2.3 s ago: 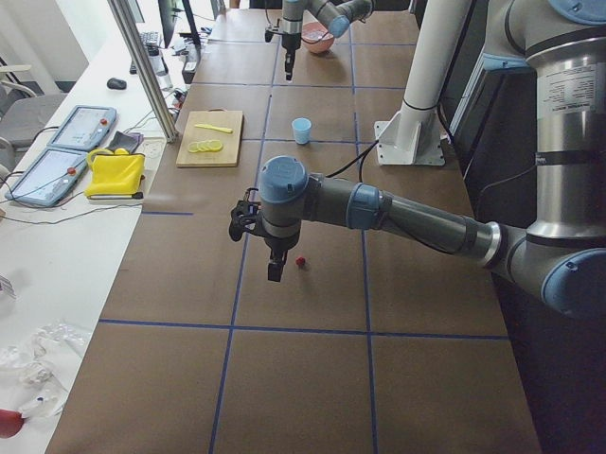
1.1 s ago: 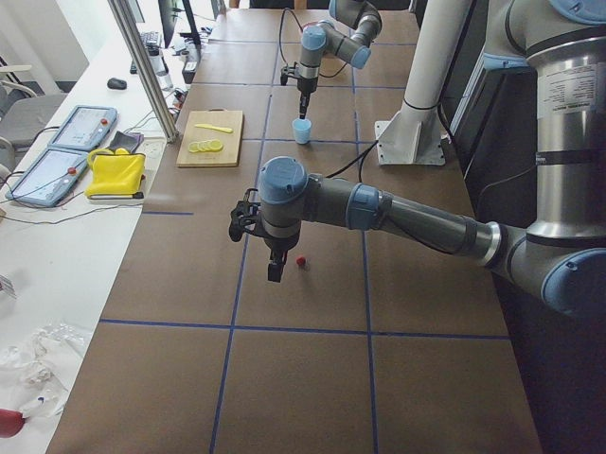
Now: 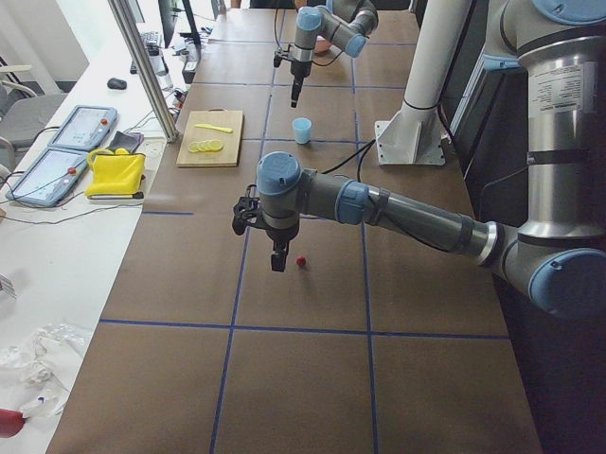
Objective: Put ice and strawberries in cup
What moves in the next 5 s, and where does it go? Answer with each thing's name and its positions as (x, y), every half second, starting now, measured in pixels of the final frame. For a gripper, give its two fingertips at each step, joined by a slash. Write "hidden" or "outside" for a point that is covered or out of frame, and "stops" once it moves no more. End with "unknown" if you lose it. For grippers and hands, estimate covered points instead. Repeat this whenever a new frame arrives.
robot's left gripper: (284, 261)/(288, 231) (288, 256)/(289, 229) (289, 262)/(289, 237) (296, 265)/(295, 242) (302, 269)/(301, 247) (303, 270)/(302, 249) (303, 269)/(302, 252) (302, 265)/(302, 255) (300, 255)/(300, 248) (295, 205)/(294, 198) (300, 146)/(298, 141)
robot's right gripper: (290, 94)/(293, 83) (283, 53)/(284, 44) (284, 32)/(283, 22) (287, 25)/(286, 15) (287, 25)/(286, 14) (287, 25)/(285, 14) (287, 25)/(285, 14) (287, 25)/(286, 15) (288, 25)/(287, 15) (291, 17)/(289, 8) (298, 4)/outside

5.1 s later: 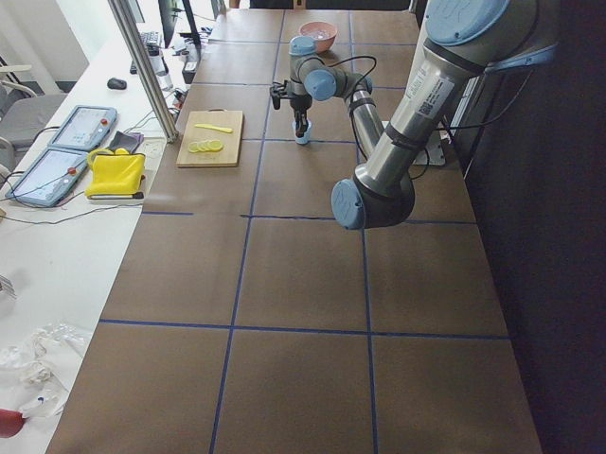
robot's left gripper: (301, 138)/(299, 133) (301, 122)/(300, 118) (300, 121)/(300, 116) (301, 121)/(300, 116) (303, 123)/(301, 108) (292, 137)/(293, 123) (273, 164)/(279, 148) (251, 202)/(261, 184) (242, 259)/(254, 233) (257, 313)/(268, 280) (271, 337)/(281, 302)

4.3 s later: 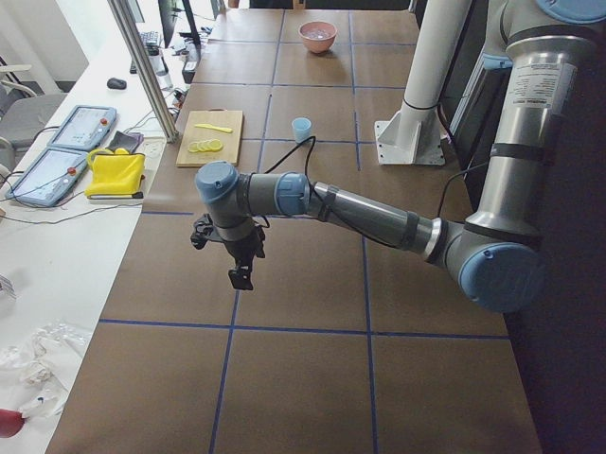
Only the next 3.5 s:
robot's left gripper: (251, 288)/(262, 259) (268, 332)/(278, 298) (271, 340)/(280, 305) (266, 349)/(274, 313) stops

